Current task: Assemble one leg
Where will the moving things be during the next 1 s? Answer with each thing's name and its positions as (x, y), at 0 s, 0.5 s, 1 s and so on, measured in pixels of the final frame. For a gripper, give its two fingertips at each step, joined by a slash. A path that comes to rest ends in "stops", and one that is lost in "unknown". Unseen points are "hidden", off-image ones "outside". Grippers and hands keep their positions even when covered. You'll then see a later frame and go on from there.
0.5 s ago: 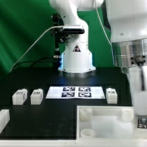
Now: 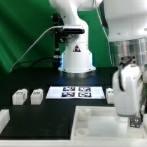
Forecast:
gripper: (142, 114)/(138, 123) (145, 109)/(142, 121) outside

